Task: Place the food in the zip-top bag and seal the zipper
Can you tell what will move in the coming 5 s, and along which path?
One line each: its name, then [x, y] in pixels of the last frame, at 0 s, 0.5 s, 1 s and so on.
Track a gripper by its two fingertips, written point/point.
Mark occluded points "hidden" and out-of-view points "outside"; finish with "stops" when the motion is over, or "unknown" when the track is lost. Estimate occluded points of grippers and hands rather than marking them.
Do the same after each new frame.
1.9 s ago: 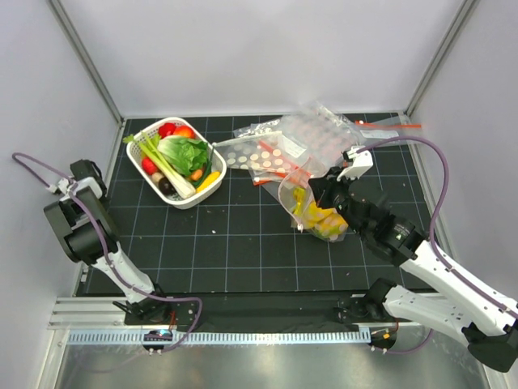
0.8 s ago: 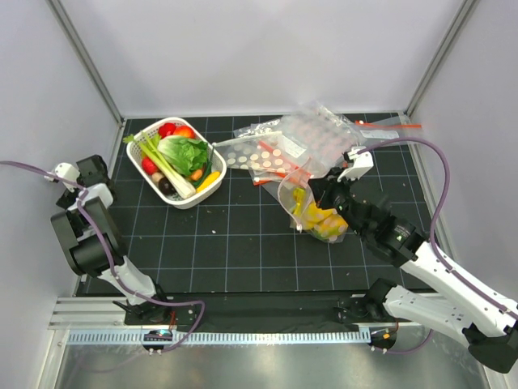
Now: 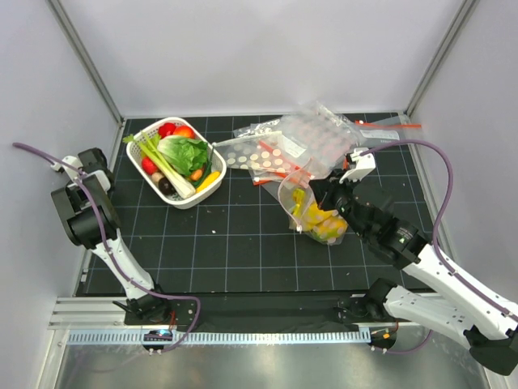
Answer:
red apple: hidden hidden hidden hidden [152, 165] [267, 187] [288, 198] [294, 198] [289, 195] [290, 202] [293, 205]
yellow banana bunch: [313, 211] [313, 211] [313, 211] [313, 212] [310, 213] [305, 216] [312, 216] [316, 216] [315, 219] stops
robot's left gripper: [80, 210]/[95, 191] [84, 207]/[92, 197] [86, 203]/[94, 192] [111, 155]/[121, 145] [182, 156]/[195, 146] [265, 176]/[278, 177] [285, 188]/[297, 193] [291, 189]/[304, 195] [284, 184]/[309, 195] [257, 173]/[284, 182] [278, 187]/[286, 190]
robot's right gripper: [312, 181]/[313, 181] [313, 181]/[314, 181] [312, 181]/[314, 181] [311, 181]/[312, 181] [307, 182]/[309, 182] [300, 185]/[301, 185] [303, 182]/[305, 182] [308, 183]/[309, 183] [307, 185]/[308, 185] [310, 184]/[312, 184] [314, 186]/[315, 186]

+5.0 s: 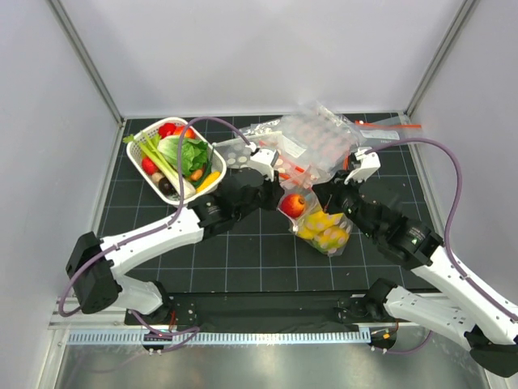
dotted zip-top bag with pink zipper: [313, 214] [304, 208] [300, 204] [290, 203] [311, 207] [325, 210] stops
red apple: [293, 205] [291, 213] [295, 222] [288, 230] [317, 229] [336, 229] stops
yellow banana bunch: [316, 222] [308, 212] [303, 203] [286, 203] [315, 212] [334, 219] stops
orange-green mango: [332, 239] [319, 234] [309, 233] [303, 230] [332, 235] [351, 237] stops
robot's left gripper: [280, 189]/[284, 190] [261, 176]/[261, 176] [272, 181]/[272, 182] [272, 181]/[277, 183] [216, 169]/[245, 169] [180, 171]/[208, 159] [194, 172]/[209, 165] [193, 170]/[209, 165] [188, 174]/[202, 169] [199, 170]/[201, 169] [207, 168]/[209, 167]
robot's right gripper: [314, 186]/[316, 186] [322, 174]/[323, 174] [331, 176]/[332, 176] [309, 188]/[310, 188] [339, 179]/[340, 179] [331, 181]/[333, 181] stops

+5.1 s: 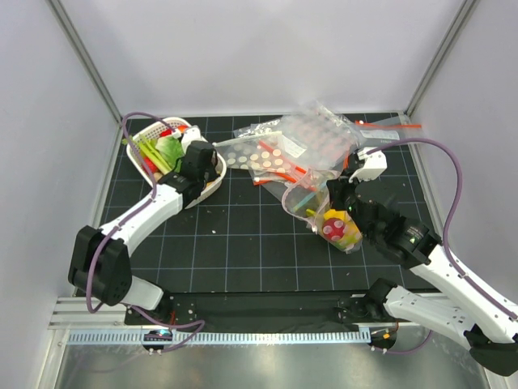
green lettuce: [178, 151] [178, 151] [181, 152] [171, 148] [169, 147] [170, 145] [170, 143] [170, 143] [169, 141] [168, 133] [172, 131]
orange-red tomato: [182, 133] [183, 134] [184, 135] [177, 131] [175, 130] [175, 130] [175, 130] [174, 129] [174, 128] [172, 124] [168, 111]
slim yellow squash: [208, 182] hidden hidden hidden hidden hidden hidden [197, 177] [198, 176] [200, 174] [206, 167]
dark purple fruit: hidden hidden [166, 186] hidden hidden hidden hidden [202, 159] [202, 156] [199, 146] [209, 143]
robot's left gripper: [207, 169]/[211, 168] [203, 173]/[220, 169] [231, 174]/[247, 174] [204, 179]/[216, 175] [194, 175]/[212, 167] [184, 177]/[206, 164] [193, 178]/[210, 164] [204, 169]/[206, 167] [204, 164]/[207, 161] [203, 148]/[206, 145] [207, 157]/[219, 141]

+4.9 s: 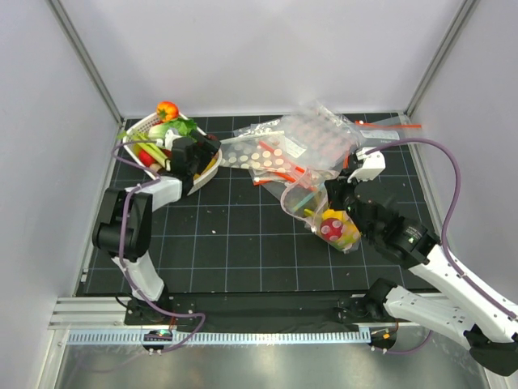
yellow lemon: hidden [191, 161] [197, 168] [202, 173] [206, 176] [210, 179] [210, 184] [208, 188] [211, 190] stops
white plastic basket: [172, 155] [172, 154] [172, 154] [175, 155] [178, 158] [182, 160] [184, 164] [183, 168] stops
green lettuce: [172, 131] [172, 133] [172, 133] [172, 134] [174, 137] [175, 139] [176, 144] [178, 148] stops
celery stalk: [158, 157] [158, 157] [158, 158] [161, 160] [164, 164] [167, 168] [167, 173] stops
orange-red tomato: [168, 111] [170, 112] [170, 113] [170, 115] [171, 118] [171, 121] [173, 125] [174, 127] stops
red bell pepper: [161, 127] hidden [162, 126] hidden hidden hidden hidden [180, 171] [180, 172] hidden hidden
orange carrot: hidden [206, 150] [208, 149] [212, 148] [216, 148] [219, 148] [220, 151] [218, 155] [220, 160] stops
dark purple fruit: [210, 143] [208, 142] [208, 142] hidden hidden hidden hidden hidden [215, 154] stops
robot's left gripper: [208, 158]/[219, 142] [195, 144]/[206, 133] [190, 160]/[206, 158] [194, 162]/[213, 164] [203, 162]/[222, 164] [213, 173]/[225, 173] [211, 176]/[222, 175] [209, 180]/[221, 179] [206, 183]/[227, 182] [198, 176]/[225, 176] [201, 189]/[227, 191]

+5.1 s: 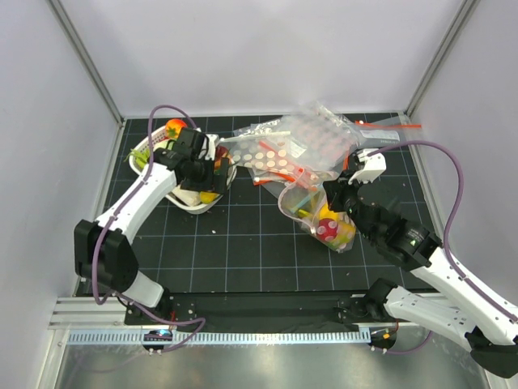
dotted zip-top bag with pink zipper: [318, 210] [318, 210] [317, 210] [316, 212] [315, 213] [317, 214] [312, 214] [299, 213] [280, 206] [273, 202] [272, 202]
red apple: [326, 229] [326, 229] [325, 230] [323, 232] [321, 234] [323, 235] [318, 234] [310, 235] [287, 232] [277, 227] [278, 230]
yellow banana bunch: [324, 216] [324, 216] [322, 216] [320, 217] [319, 218] [322, 219] [319, 220] [314, 222] [296, 215] [289, 201] [287, 204]
orange-green mango: [342, 236] [342, 236] [342, 236] [341, 235] [341, 235] [342, 237] [337, 238] [330, 236] [309, 231] [301, 215] [299, 216]
yellow lemon: [210, 192] [211, 189] [231, 183] [273, 184] [312, 186] [315, 201] [313, 208] [306, 213] [280, 203] [272, 200] [271, 201]
robot's left gripper: [202, 190]/[227, 193] [205, 193]/[218, 194] [218, 188]/[231, 190] [274, 207]/[285, 212] [295, 188]/[318, 198] [267, 198]/[291, 212] [256, 193]/[282, 205] [274, 197]/[274, 197] [245, 184]/[245, 184] [239, 183]/[240, 183] [234, 183]/[241, 184]
robot's right gripper: [325, 182]/[327, 182] [325, 182]/[327, 182] [321, 183]/[323, 183] [312, 185]/[313, 185] [317, 186]/[318, 186] [322, 187]/[324, 187] [316, 187]/[317, 186] [293, 193]/[295, 192] [265, 220]/[281, 203] [258, 240]/[268, 220] [267, 228]/[269, 225]

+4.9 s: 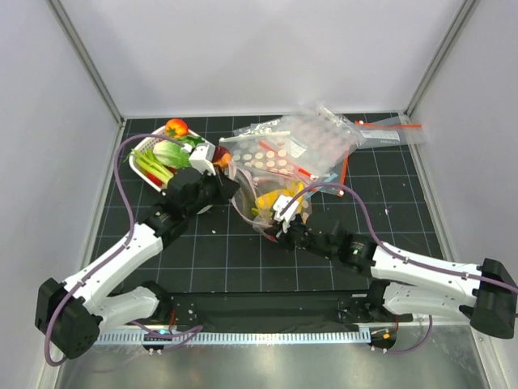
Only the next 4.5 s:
dotted zip-top bag with pink zipper: [271, 201] [280, 207] [277, 216] [275, 220] [275, 219] [269, 216] [269, 217] [270, 220] [263, 230] [261, 239]
red apple: [275, 229] [298, 233] [297, 241] [297, 245] [297, 243] [292, 238] [293, 238] [294, 240] [292, 251] [290, 255]
yellow banana bunch: [287, 201] [283, 229] [278, 238] [276, 242] [276, 242] [272, 239] [272, 239] [273, 241] [270, 251] [270, 255]
orange-green mango: [298, 213] [305, 240] [302, 249] [300, 252] [300, 251] [297, 246] [297, 246] [299, 248] [299, 259] hidden
yellow lemon: [270, 200] [276, 207] [270, 217] [268, 221] [269, 221] [266, 225] [267, 228] [268, 226] [263, 231] [265, 239]
robot's left gripper: [237, 183]/[238, 184] [227, 182]/[254, 191] [231, 183]/[256, 203] [263, 206]/[275, 243] [280, 224]/[280, 224] [270, 216]/[270, 216] [271, 216]/[271, 216] [268, 210]/[276, 225] [263, 213]/[272, 244] [279, 226]/[282, 258]
robot's right gripper: [266, 228]/[268, 226] [285, 215]/[288, 212] [293, 224]/[295, 222] [295, 230]/[297, 227] [291, 235]/[297, 225] [293, 235]/[304, 221] [284, 233]/[295, 216] [290, 224]/[290, 223] [285, 234]/[286, 233] [278, 249]/[278, 248]

